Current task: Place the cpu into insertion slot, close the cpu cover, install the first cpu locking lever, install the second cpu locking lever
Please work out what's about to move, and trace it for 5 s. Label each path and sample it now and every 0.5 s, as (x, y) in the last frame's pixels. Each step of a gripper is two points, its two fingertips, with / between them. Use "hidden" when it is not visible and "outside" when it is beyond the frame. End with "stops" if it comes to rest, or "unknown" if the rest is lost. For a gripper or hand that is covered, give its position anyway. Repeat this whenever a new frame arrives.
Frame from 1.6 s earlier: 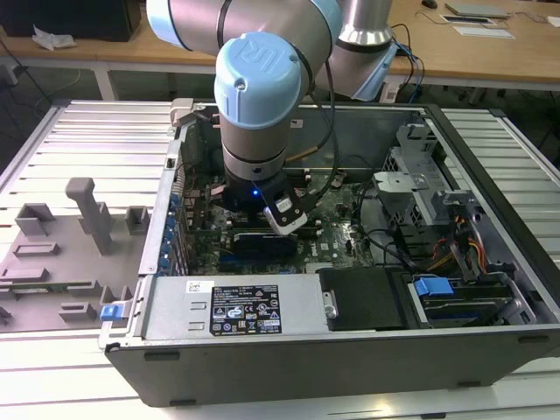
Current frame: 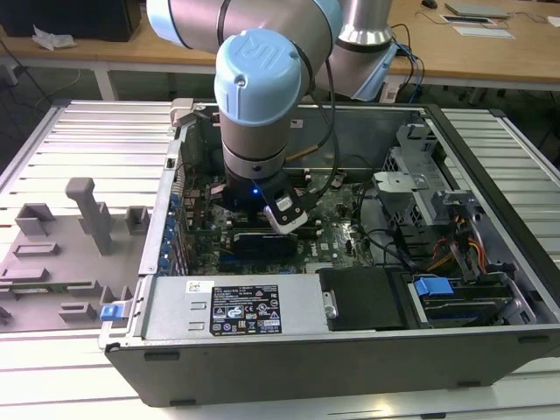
gripper: (253, 216)/(253, 216) (253, 216)/(253, 216) (253, 218)/(253, 218) (254, 215)/(253, 215) (256, 213)/(256, 213) (269, 213)/(268, 213) (273, 212)/(273, 212) (275, 209)/(275, 209) (279, 213)/(279, 213) (281, 208)/(280, 208) (280, 201)/(280, 201)

